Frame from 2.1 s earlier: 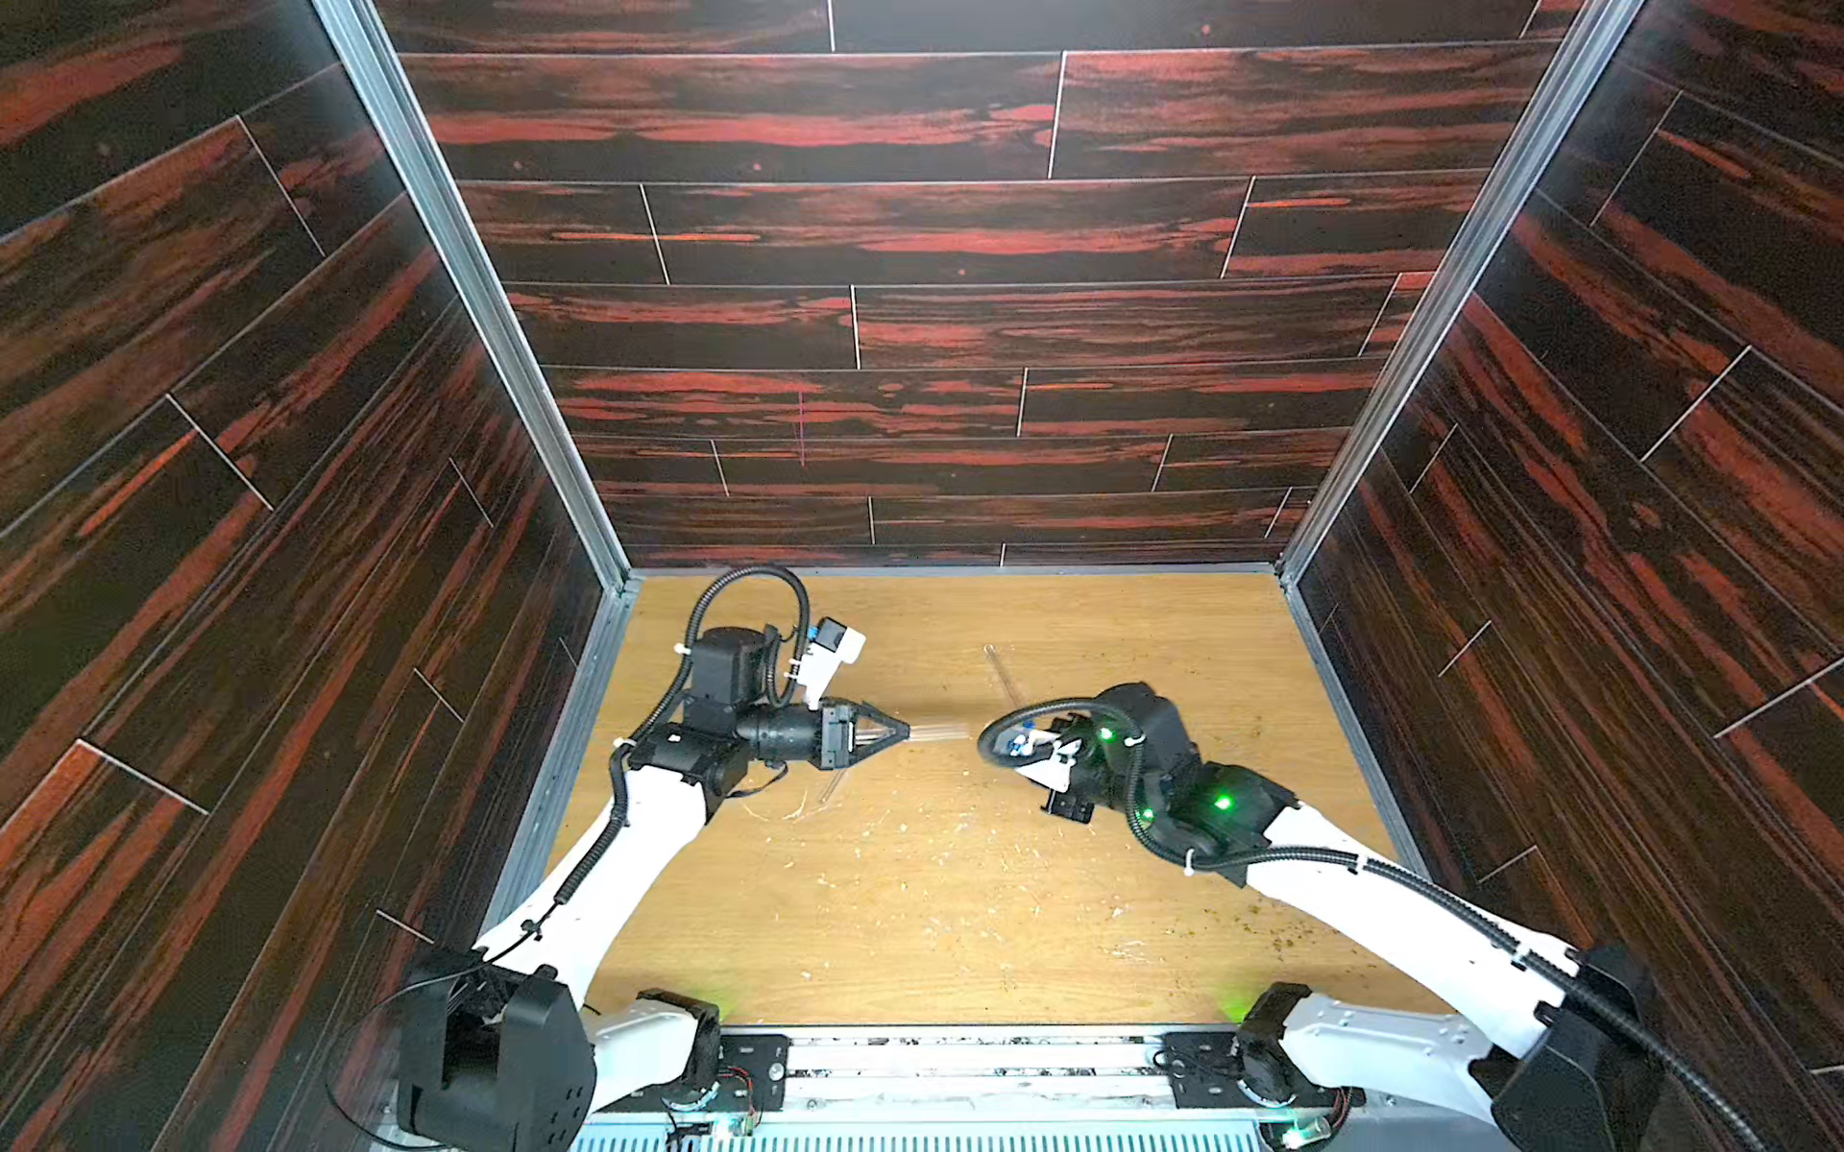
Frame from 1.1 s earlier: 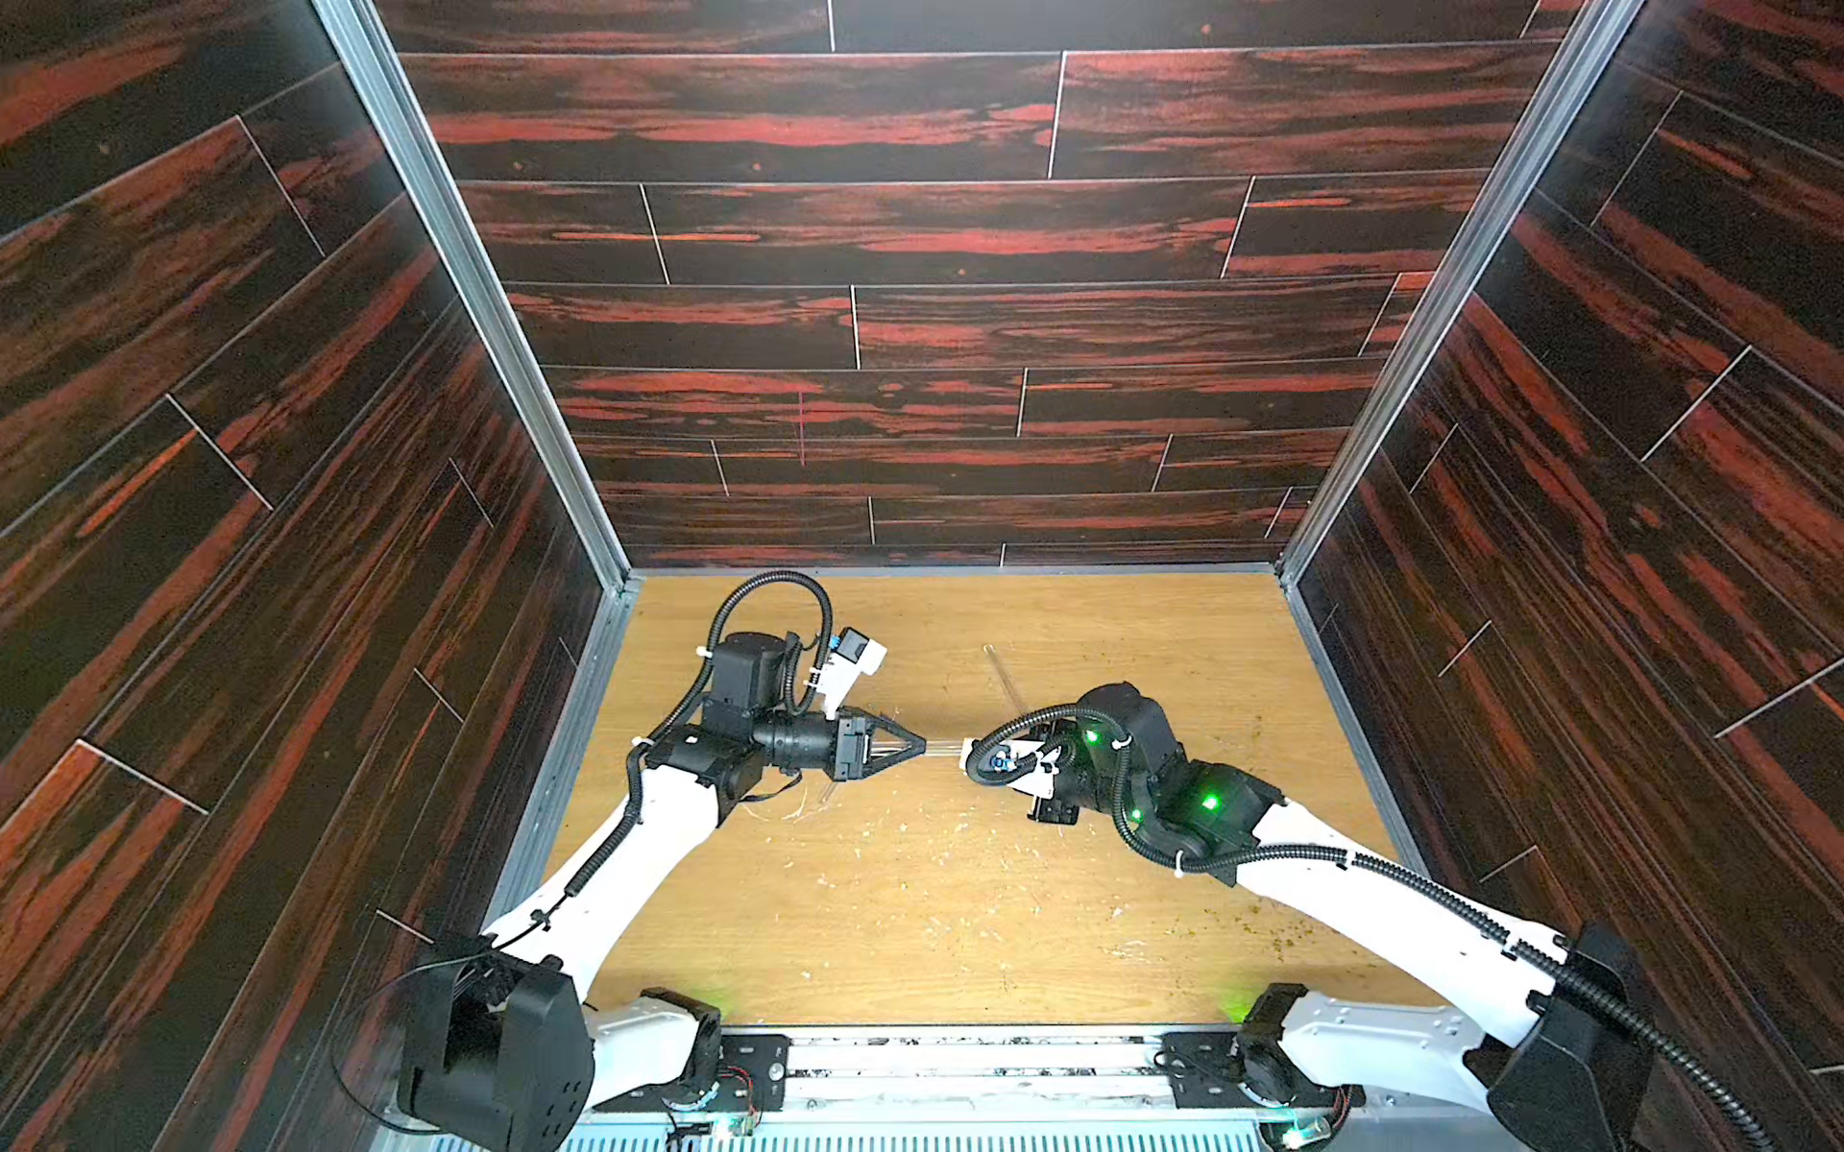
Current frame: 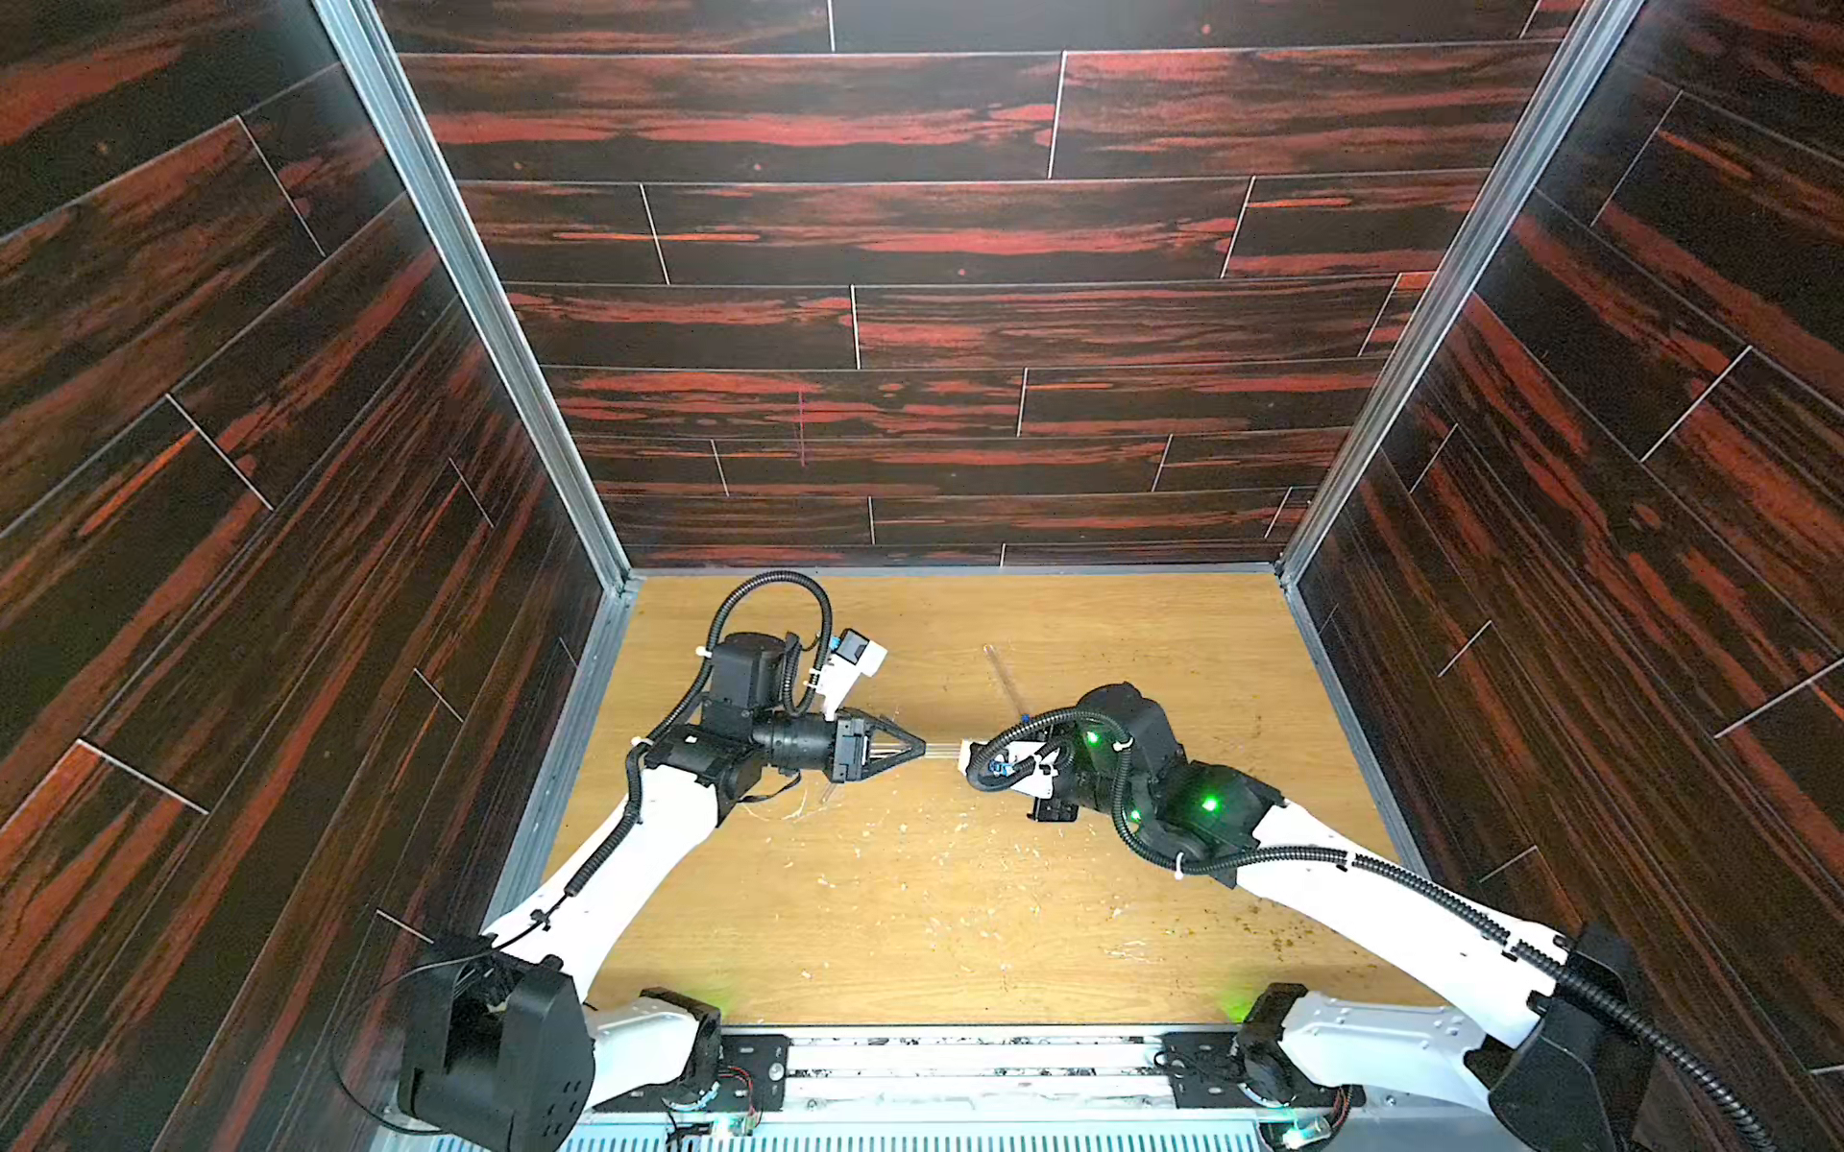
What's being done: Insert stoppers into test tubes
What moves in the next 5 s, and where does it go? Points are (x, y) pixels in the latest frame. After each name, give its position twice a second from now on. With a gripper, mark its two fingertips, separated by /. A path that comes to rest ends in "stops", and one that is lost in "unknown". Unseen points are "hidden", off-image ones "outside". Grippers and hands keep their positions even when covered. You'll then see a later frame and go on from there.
clear glass test tube: (942, 749) (945, 753) (944, 746) (941, 746) (938, 745) (938, 743) (938, 743) (918, 719) (903, 692) stops
robot's left gripper: (920, 745)/(924, 748) (919, 750)/(923, 752) (922, 744)/(926, 746) (920, 743)/(924, 745) (917, 742)/(921, 743) (913, 740)/(917, 741) (918, 738)/(922, 740) (891, 711)/(895, 712) (878, 683)/(881, 682) stops
robot's right gripper: (991, 756)/(992, 745) (988, 763)/(990, 752) (986, 758)/(988, 747) (981, 756)/(983, 745) (975, 755)/(977, 744) (972, 754)/(973, 743) (932, 761)/(934, 732) (960, 742)/(971, 708) (1021, 676)/(1036, 661) (988, 668)/(997, 666) (969, 670)/(970, 670)

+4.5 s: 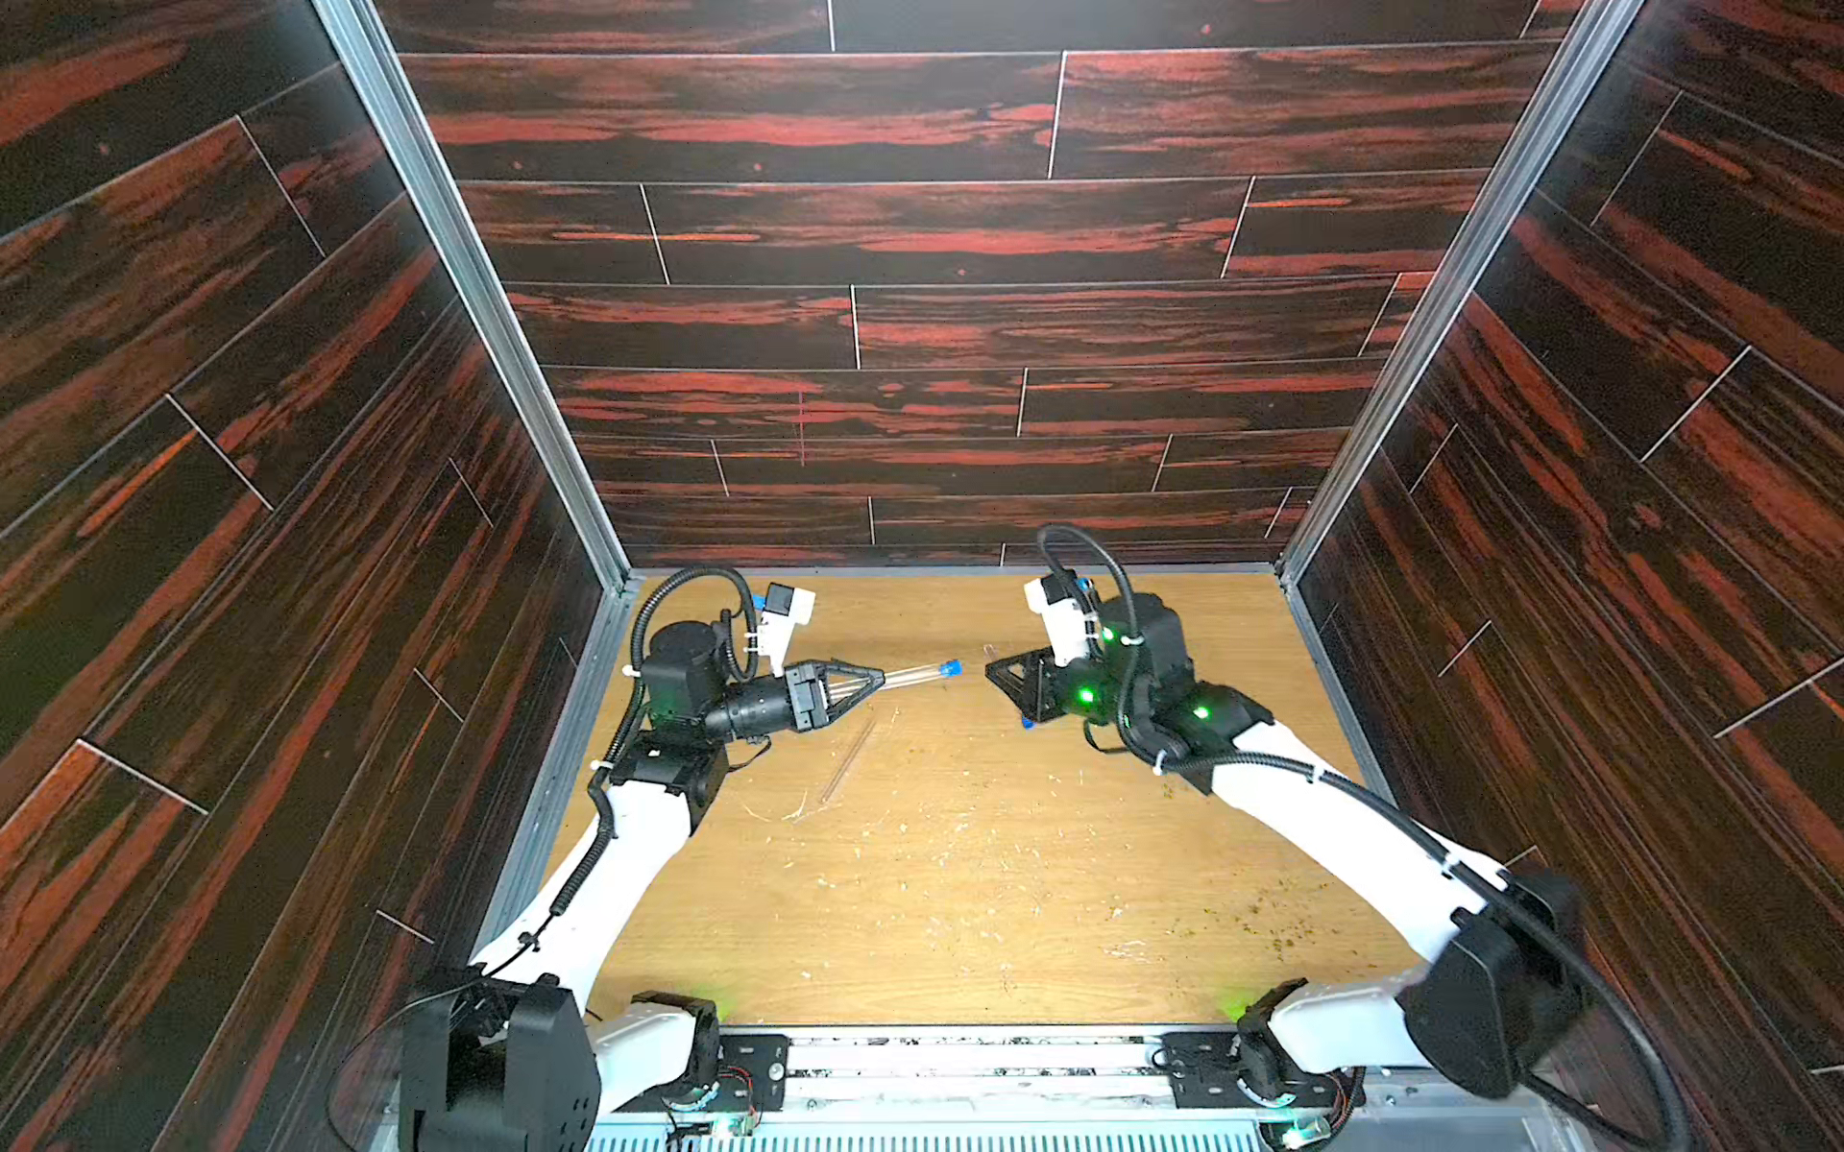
robot's right gripper: (988, 668)/(997, 666) (969, 671)/(970, 671) (985, 685)/(994, 687) (992, 659)/(997, 665) (973, 672)/(977, 680) (962, 670)/(964, 675) stops

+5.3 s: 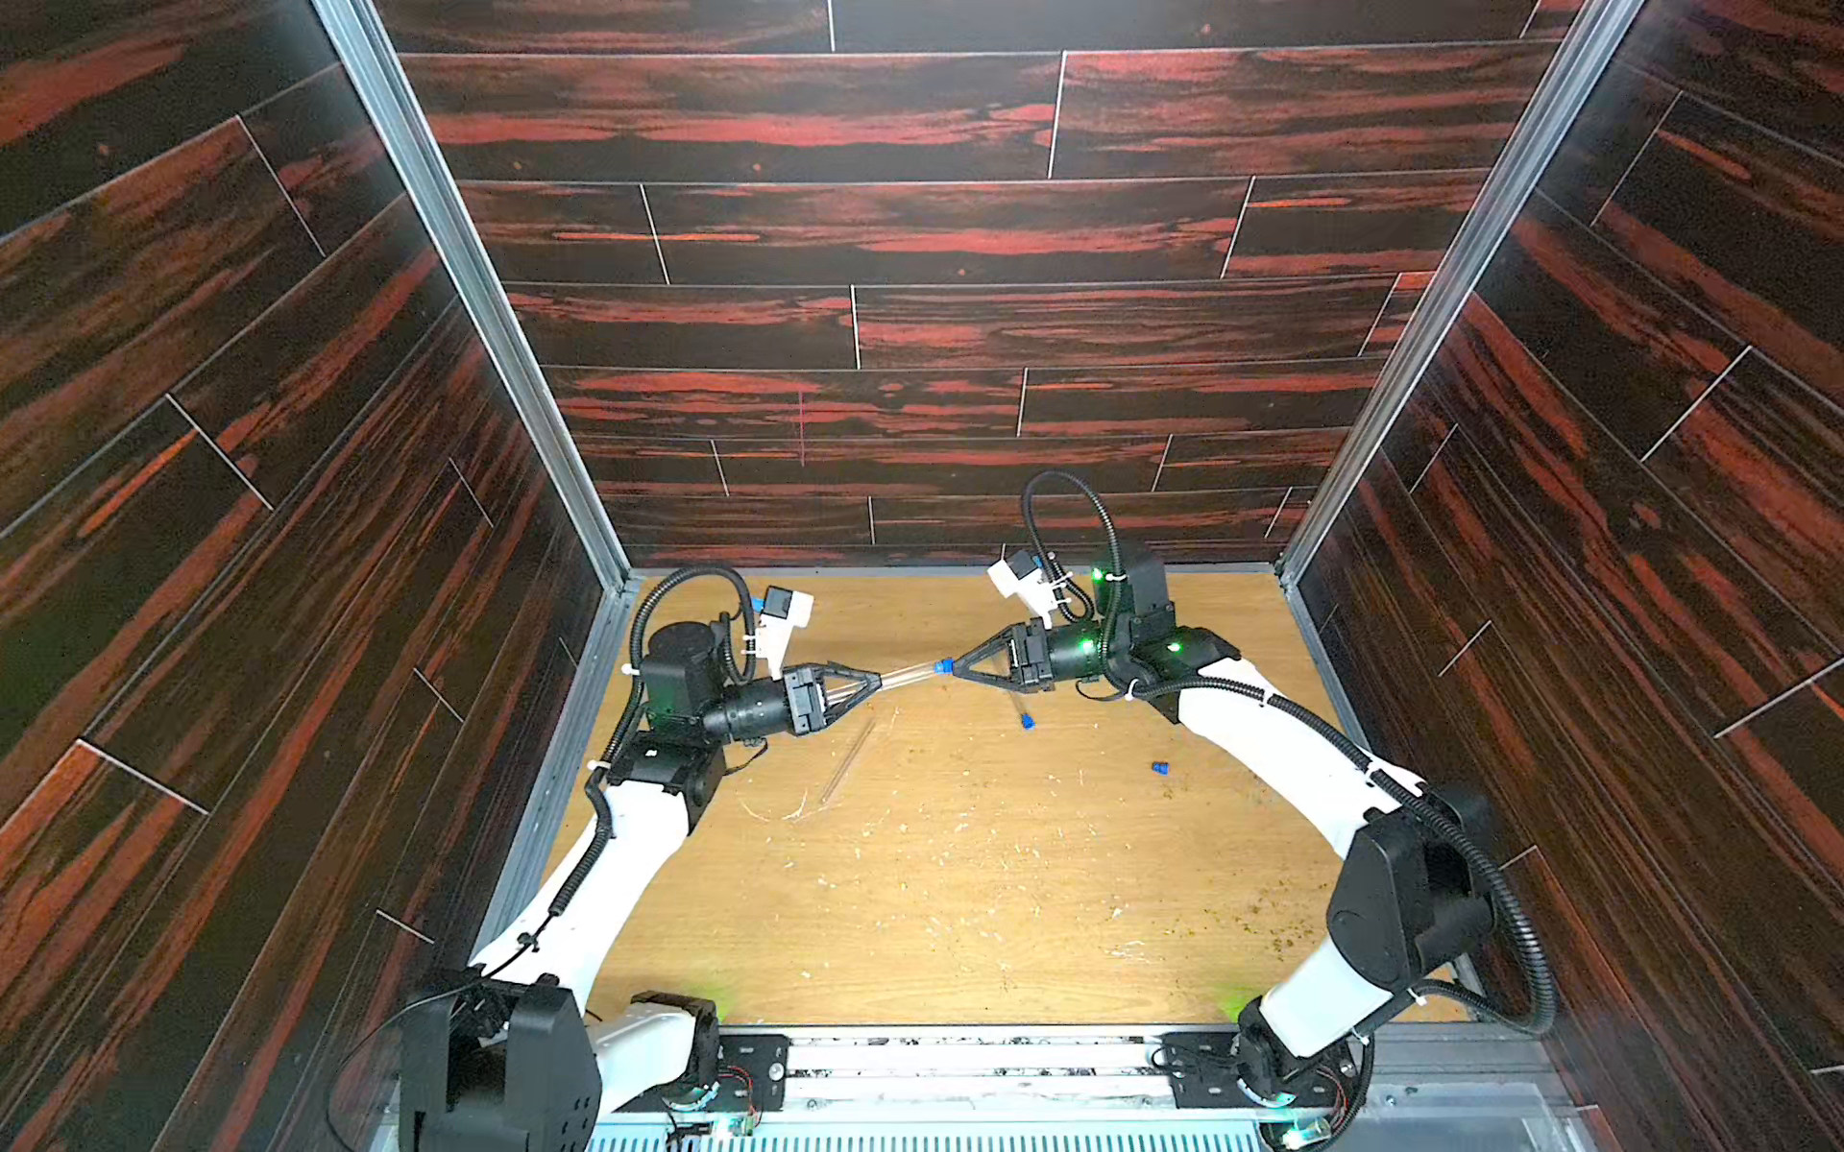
robot's left gripper: (877, 681)/(881, 681) (875, 679)/(879, 679) (875, 679)/(878, 679) (877, 683)/(881, 683) (877, 685)/(881, 684) (876, 683)/(880, 682) (875, 681)/(879, 680) (872, 662)/(875, 660) (870, 659)/(873, 657) stops
robot's right gripper: (953, 667)/(956, 669) (949, 662)/(952, 664) (947, 660)/(950, 662) (945, 657)/(948, 659) (944, 667)/(946, 669) (944, 662)/(944, 662) (943, 661)/(943, 661) (942, 653)/(942, 654) (939, 646)/(939, 648) (932, 636)/(931, 639) (927, 631)/(926, 634)

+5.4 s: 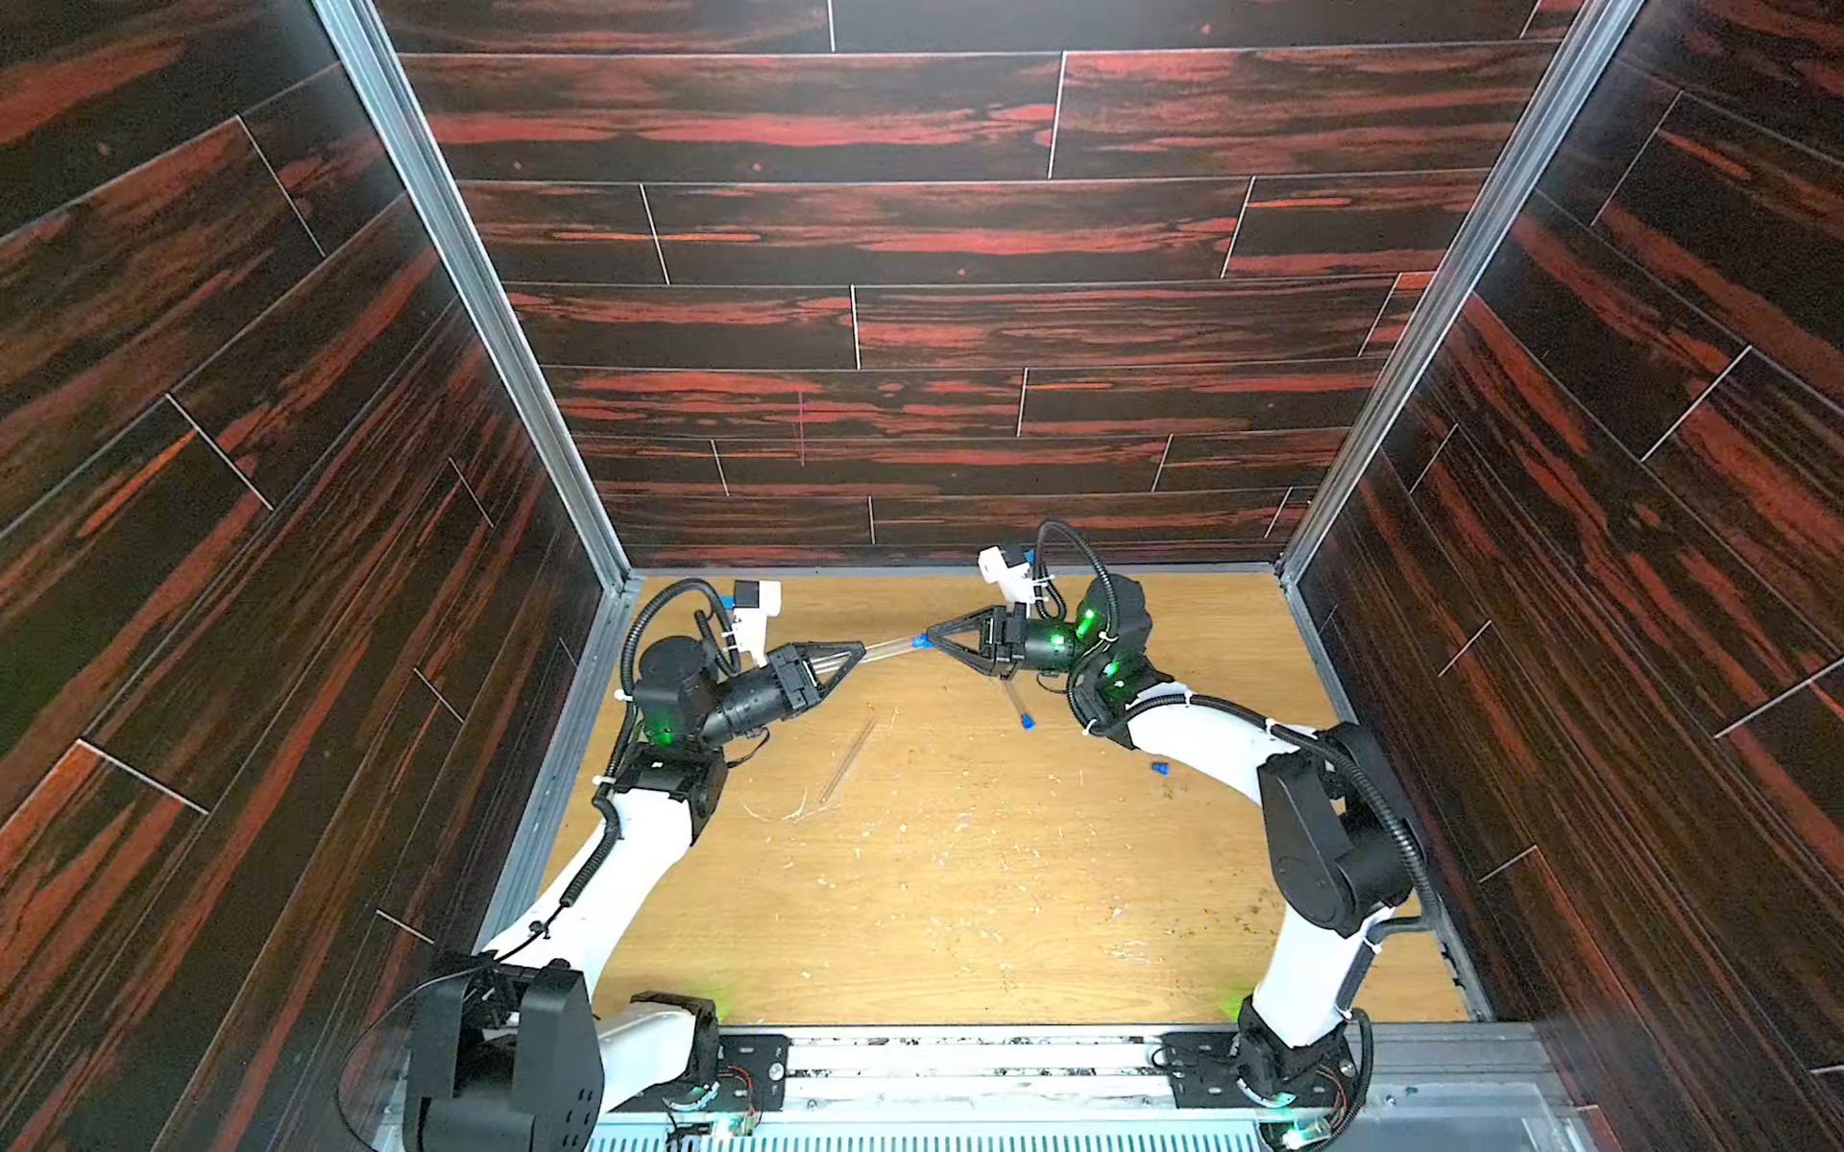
clear glass test tube: (879, 651) (905, 677) (916, 694) (916, 711) (916, 729) (918, 735) (916, 741) (939, 727) (962, 693) stops
small blue stopper: (922, 639) (951, 671) (959, 691) hidden hidden hidden hidden hidden hidden hidden hidden
robot's left gripper: (863, 651)/(866, 648) (884, 672)/(886, 670) (891, 687)/(893, 686) (893, 709)/(897, 709) (897, 722)/(900, 722) (900, 726)/(903, 727) (893, 722)/(907, 728) (814, 684)/(849, 681) (747, 689)/(803, 691) (725, 695)/(786, 700) (724, 696)/(786, 702)
robot's right gripper: (926, 635)/(926, 639) (959, 660)/(958, 667) (998, 684)/(1009, 678) (978, 747)/(993, 705) (950, 757)/(960, 715) (941, 743)/(945, 725) (941, 752)/(943, 739) (984, 777)/(990, 766) (992, 738)/(1000, 732) (988, 707)/(998, 704) (982, 715)/(991, 713)

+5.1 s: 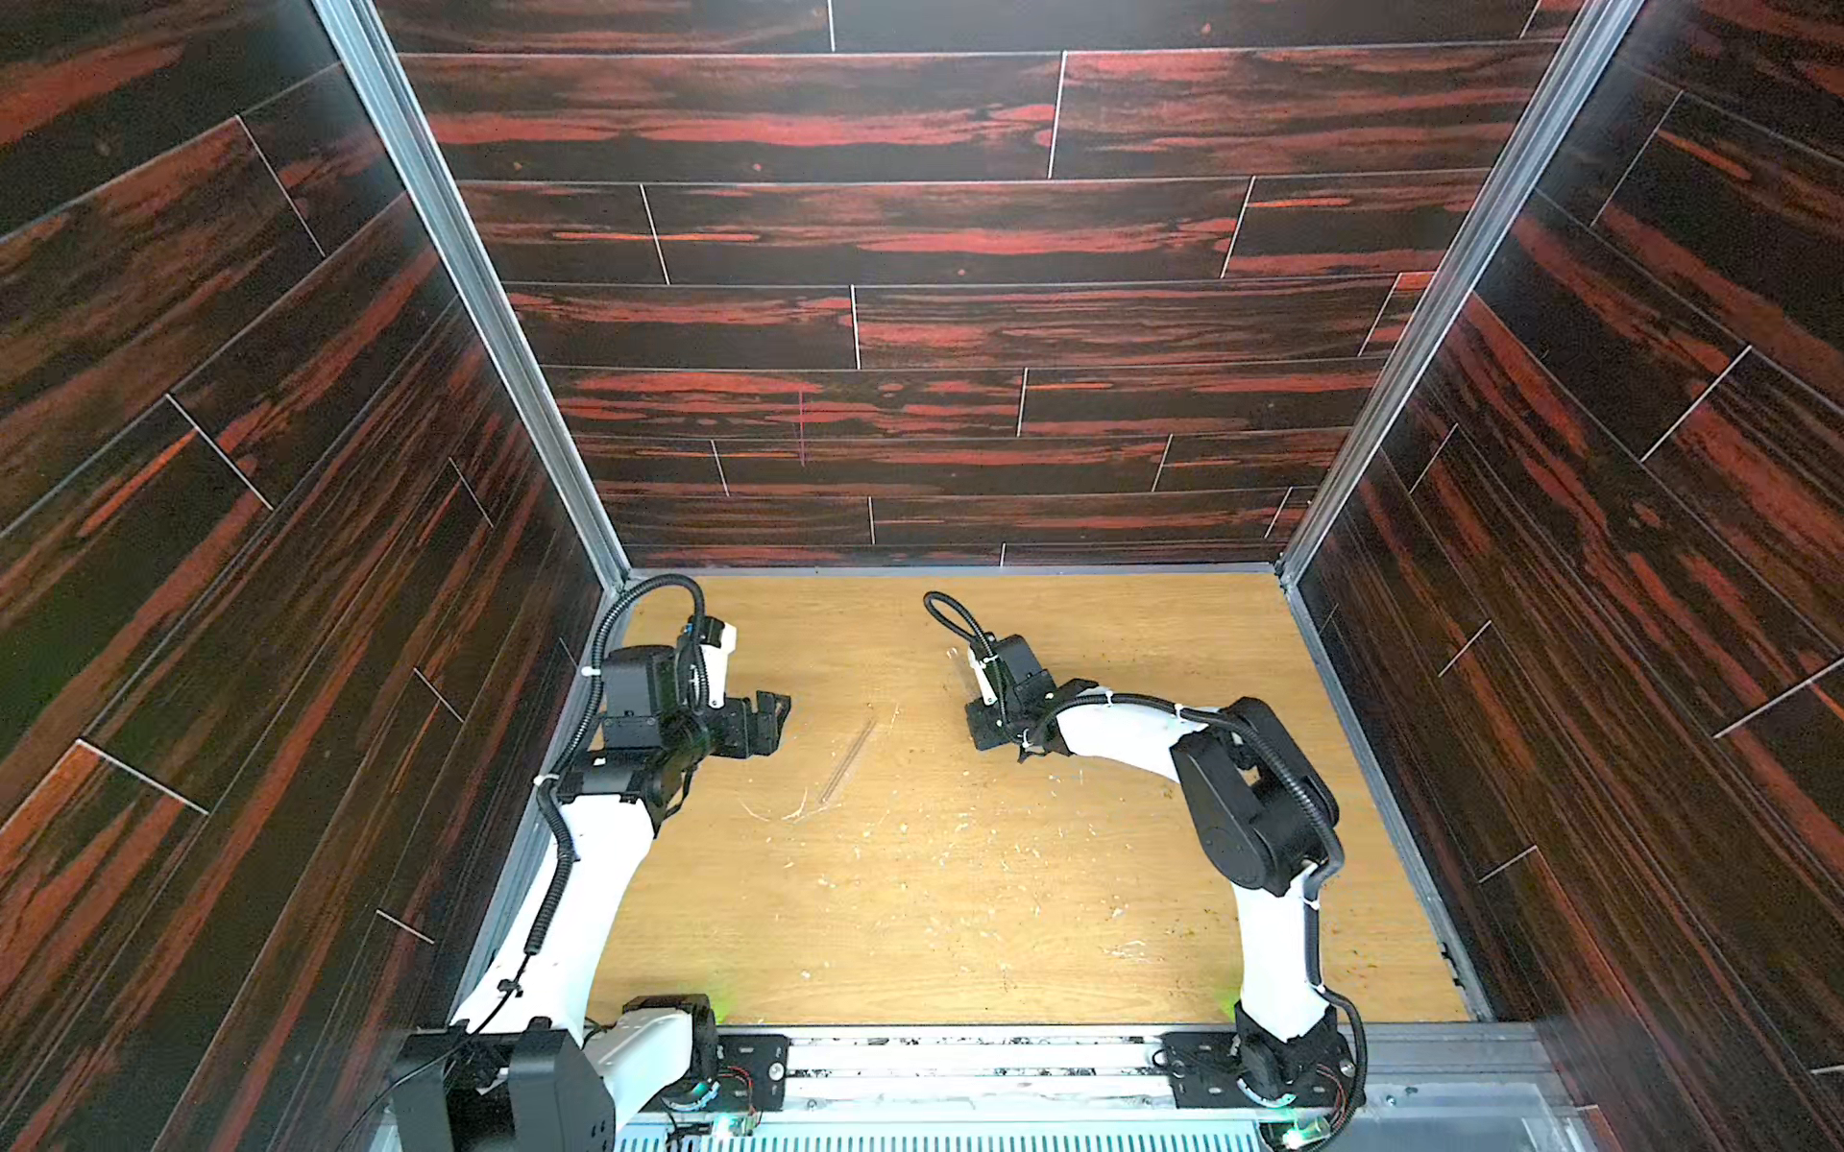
robot's left gripper: (724, 697)/(786, 703) (727, 700)/(789, 706) (730, 694)/(792, 704) (748, 695)/(808, 710) (771, 703)/(829, 731) (780, 737)/(834, 767) (806, 770)/(852, 801) (826, 748)/(860, 773) (835, 757)/(862, 773) (840, 766)/(857, 776) (841, 772)/(853, 779)
robot's right gripper: (982, 717)/(991, 714) (981, 725)/(998, 720) (993, 702)/(1021, 694) (1072, 693)/(1122, 684) (1140, 710)/(1201, 702) (1146, 741)/(1218, 726) stops

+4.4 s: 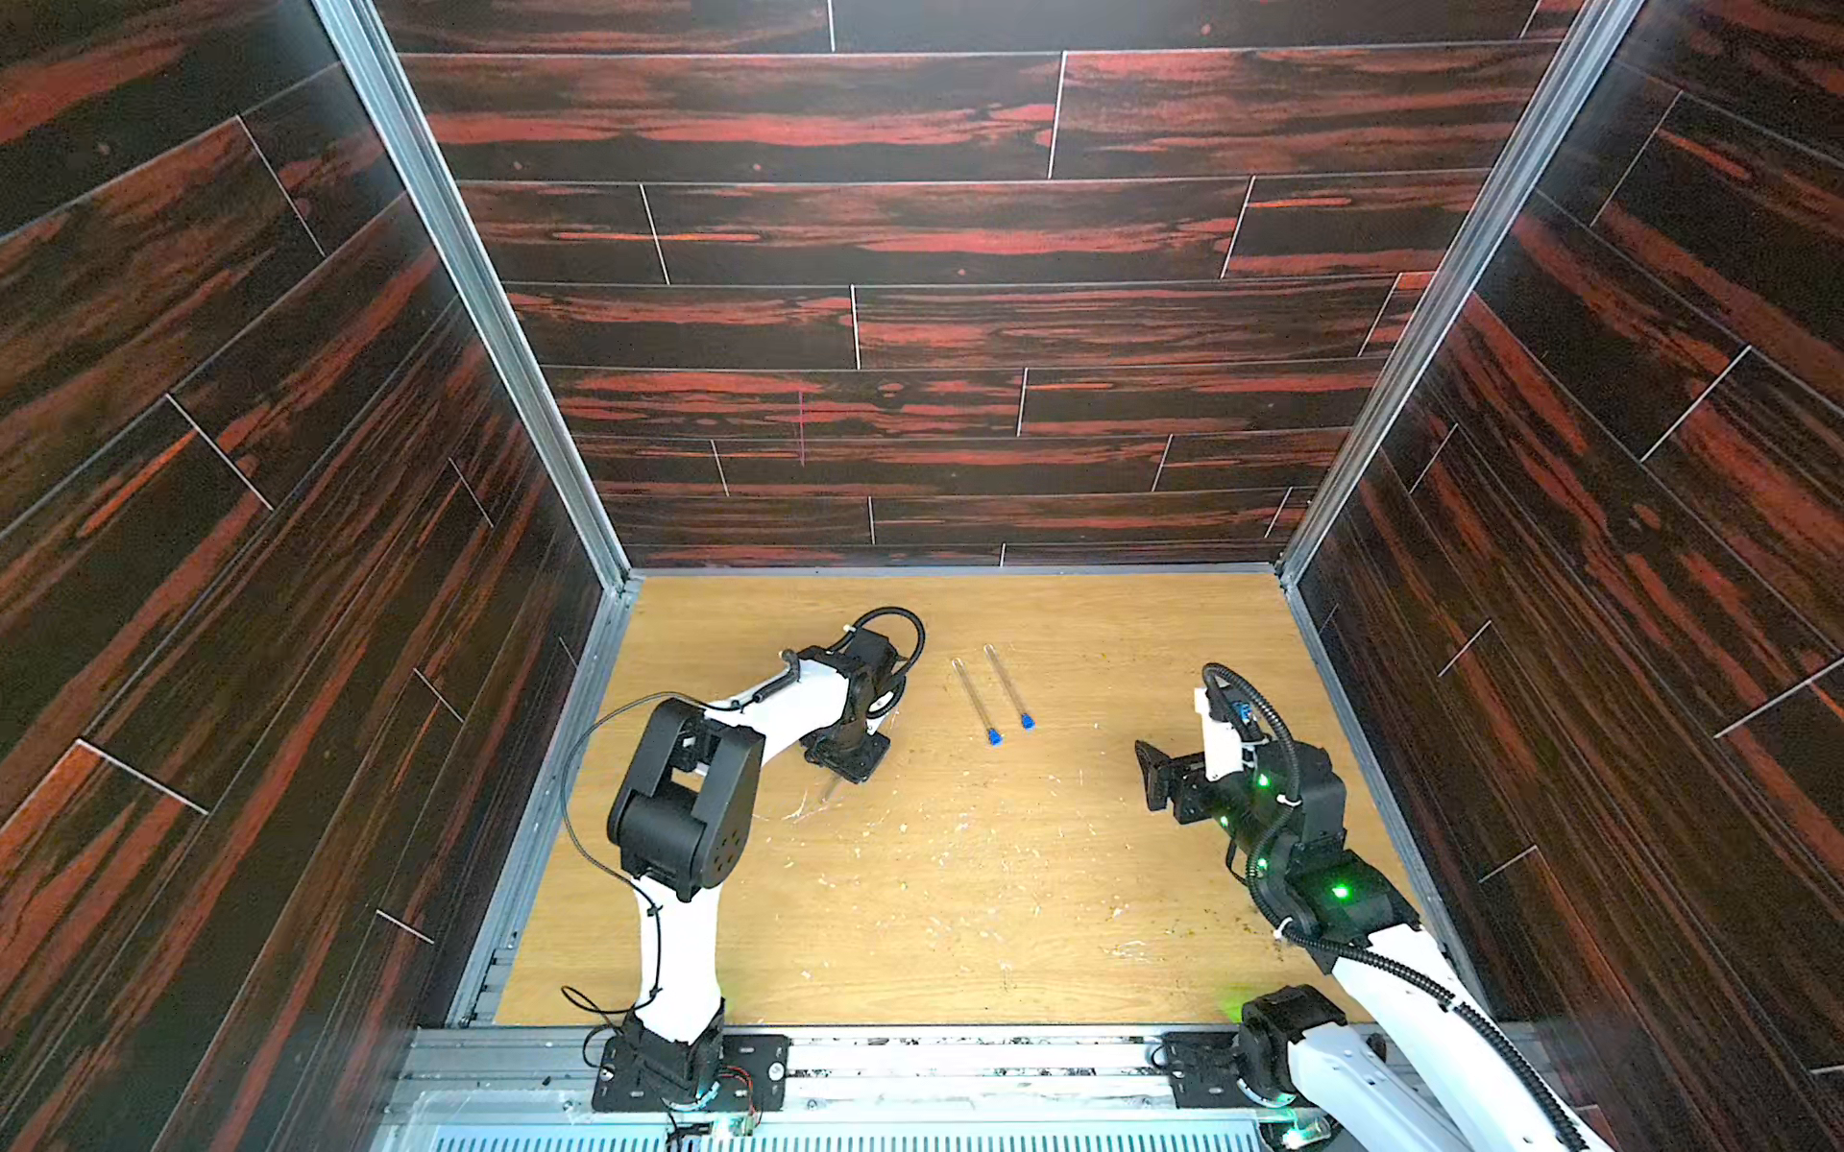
clear glass test tube: (847, 763) (847, 763) (849, 764) (858, 765) (870, 743) (882, 746) (893, 766) stops
robot's left gripper: (839, 765)/(858, 776) (841, 772)/(853, 779) (844, 773)/(852, 779) (856, 781)/(864, 786) (863, 743)/(870, 750) (863, 756)/(869, 764) (870, 773)/(874, 784) (883, 756)/(886, 767) (896, 755)/(897, 766) (898, 755)/(899, 767) (896, 735)/(904, 781)
robot's right gripper: (1140, 744)/(1210, 728) (1140, 744)/(1210, 728) (1140, 743)/(1211, 728) (1138, 744)/(1209, 730) (1142, 732)/(1216, 727) (1102, 705)/(1164, 705) (993, 704)/(1028, 715) (928, 721)/(947, 734) (909, 734)/(919, 744) stops

